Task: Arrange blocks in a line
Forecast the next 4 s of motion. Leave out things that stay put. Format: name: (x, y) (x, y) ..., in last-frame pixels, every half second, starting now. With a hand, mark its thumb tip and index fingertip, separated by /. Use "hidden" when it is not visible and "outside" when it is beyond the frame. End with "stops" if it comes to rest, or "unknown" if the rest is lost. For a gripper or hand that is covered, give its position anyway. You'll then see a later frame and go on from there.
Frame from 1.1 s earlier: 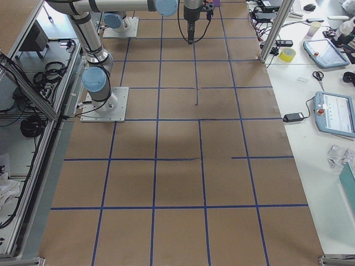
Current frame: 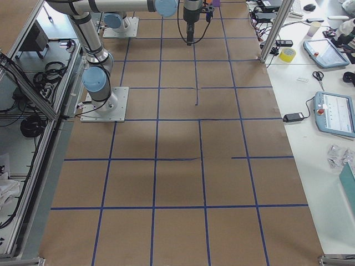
human hand: outside outside outside outside (344, 27)/(342, 28) (341, 22)/(337, 22) (338, 18)/(332, 17) stops

